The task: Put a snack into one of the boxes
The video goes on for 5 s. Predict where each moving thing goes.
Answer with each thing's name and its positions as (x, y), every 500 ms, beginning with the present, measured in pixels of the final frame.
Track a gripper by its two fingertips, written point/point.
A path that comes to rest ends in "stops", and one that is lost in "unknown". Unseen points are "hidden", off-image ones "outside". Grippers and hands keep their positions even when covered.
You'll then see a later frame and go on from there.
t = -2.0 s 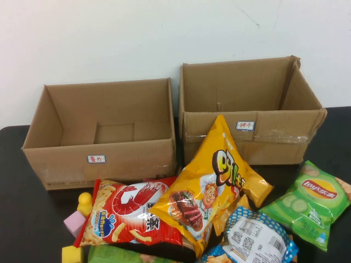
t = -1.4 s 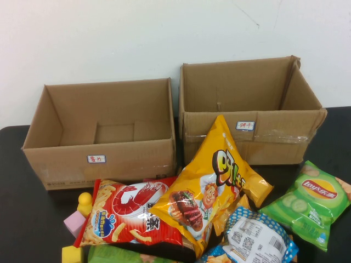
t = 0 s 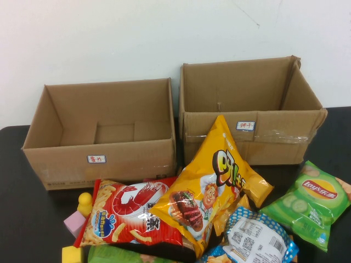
green chip bag: (132, 262) (132, 262) (132, 262) (132, 262) (132, 262) (132, 262) (132, 262) (132, 262) hidden (97, 158) (96, 89)
blue polka-dot snack bag: (251, 245) (251, 245) (251, 245) (251, 245) (251, 245) (251, 245) (251, 245) (254, 246) (257, 249) stops
robot's left gripper: outside outside outside (4, 233)/(4, 233) (47, 238)/(47, 238) (74, 228)/(91, 254) (112, 237)/outside (123, 249)/(125, 257) (114, 249)/(114, 250) (65, 115)/(66, 115) (78, 72)/(79, 73)
robot's right gripper: outside outside outside outside outside outside (347, 206)/(347, 206) (347, 203)/(347, 203) (348, 201)/(348, 201) stops

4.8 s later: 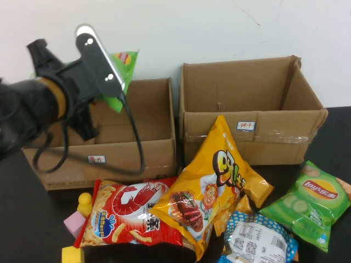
green chip bag: (90, 79) (103, 102) (116, 125) (126, 144) stops
green Lay's cucumber chip bag: (310, 203) (310, 203) (310, 203) (310, 203) (310, 203) (298, 197) (284, 175) (265, 117) (181, 57) (131, 90) (129, 120)
robot's left gripper: (65, 54)/(65, 55) (78, 55)/(96, 79) (85, 55)/(86, 55) (84, 80)/(84, 80) (22, 139)/(22, 139) (27, 144)/(27, 144) (24, 129)/(24, 129) (12, 105)/(12, 105) outside outside outside
robot's right gripper: (349, 200)/(349, 200) (349, 200)/(349, 200) outside (343, 200)/(345, 200) (326, 210)/(349, 230) (292, 187)/(308, 205) (293, 177)/(294, 178) (283, 114)/(283, 115) (174, 31)/(175, 32) (117, 60)/(132, 76) (138, 51)/(138, 51)

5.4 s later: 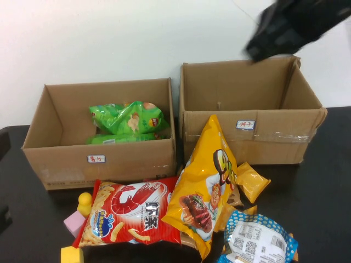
robot's left gripper: outside (6, 163)/(6, 163) (32, 201)/(32, 201) (32, 201)/(32, 202) (29, 223)/(29, 223) outside outside outside stops
robot's right gripper: (228, 30)/(228, 30) outside outside outside outside outside outside outside outside outside outside

